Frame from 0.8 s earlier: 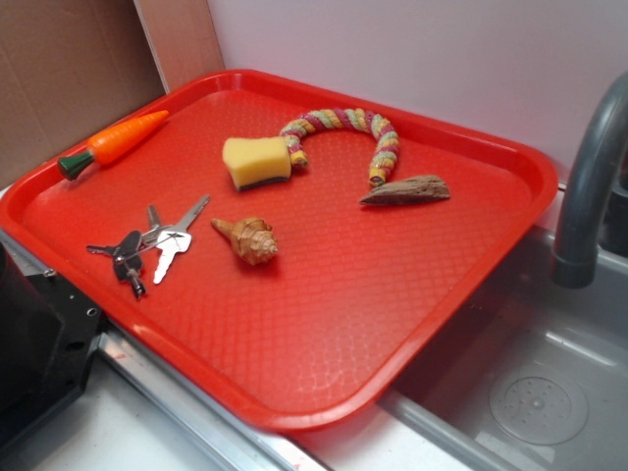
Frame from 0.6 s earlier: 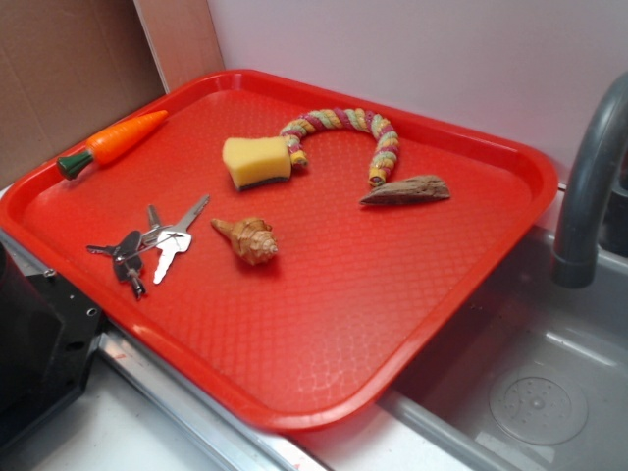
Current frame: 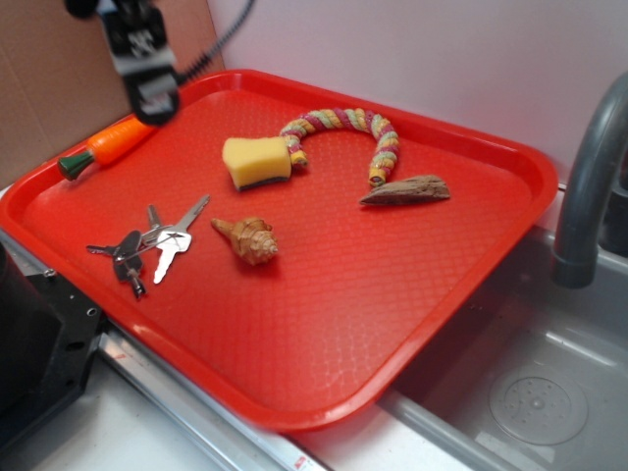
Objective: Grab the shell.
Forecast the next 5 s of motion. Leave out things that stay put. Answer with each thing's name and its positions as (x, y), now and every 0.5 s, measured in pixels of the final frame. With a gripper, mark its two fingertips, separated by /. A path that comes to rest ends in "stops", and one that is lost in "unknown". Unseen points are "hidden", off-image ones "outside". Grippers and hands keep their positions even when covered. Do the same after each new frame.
brown spiral shell: (249, 239) (249, 239) (249, 239) (242, 247) (225, 248) (208, 246) (190, 243) (185, 246) (179, 248) (192, 208) (218, 138)
robot's right gripper: (134, 52)/(159, 97) (184, 80)/(199, 133) (193, 102)/(198, 160) (267, 206)/(229, 267) (283, 271)/(239, 328) (296, 223)/(257, 272) (216, 152)/(183, 213) (208, 208)/(172, 266) (213, 246)/(181, 298) (223, 250)/(202, 286) (258, 139)/(260, 171)

